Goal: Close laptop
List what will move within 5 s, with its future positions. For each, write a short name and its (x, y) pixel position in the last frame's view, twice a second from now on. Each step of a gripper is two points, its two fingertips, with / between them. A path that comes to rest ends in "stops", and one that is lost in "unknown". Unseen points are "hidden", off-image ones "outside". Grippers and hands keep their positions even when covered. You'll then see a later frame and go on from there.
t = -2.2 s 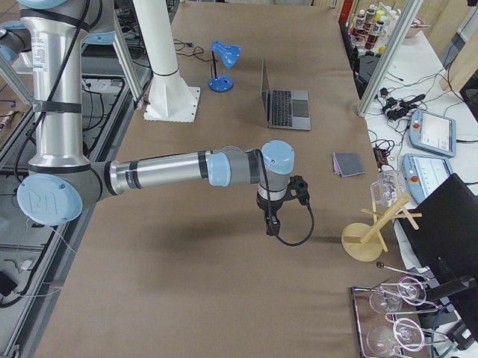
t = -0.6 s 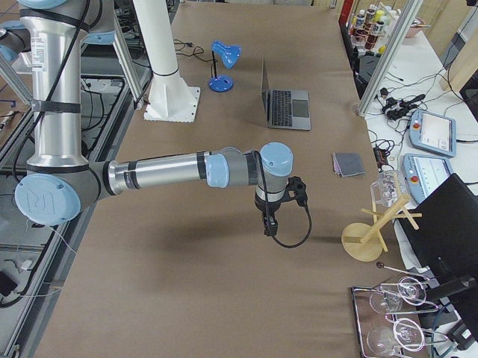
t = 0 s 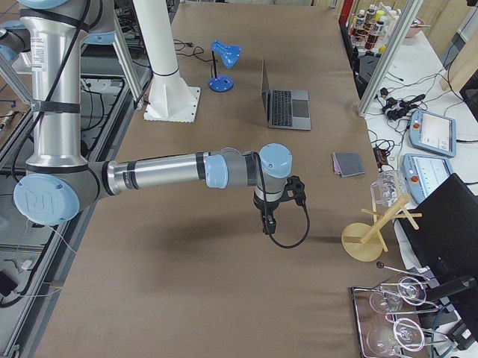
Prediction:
right gripper: (270, 233)/(270, 230) (269, 232)/(269, 229) (266, 211)/(266, 209) (263, 180)/(263, 177) (259, 149)/(259, 147) (252, 125)/(252, 123) (246, 102)/(246, 100) (249, 94)/(249, 91) (256, 93)/(256, 91) (262, 93)/(262, 91) (270, 93)/(270, 91)
left gripper: outside outside outside outside outside outside (244, 49)/(244, 48) (248, 54)/(248, 52) (253, 59)/(253, 58) (260, 60)/(260, 59) (267, 62)/(267, 60)

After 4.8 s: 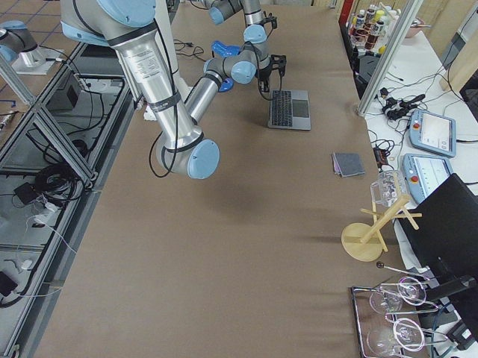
right gripper: (266, 92)/(266, 90) (278, 94)/(278, 91) (290, 95)/(290, 93) (295, 102)/(295, 99) (299, 108)/(299, 106) (303, 114)/(303, 112) (305, 113)/(305, 111) (289, 160)/(289, 157) (273, 203)/(273, 200) (264, 228)/(264, 225) (257, 245)/(257, 242)
left gripper: (264, 61)/(264, 60) (274, 63)/(274, 62) (285, 66)/(285, 65) (289, 74)/(289, 72) (294, 81)/(294, 80) (298, 88)/(298, 86) (301, 57)/(301, 56) outside outside outside outside

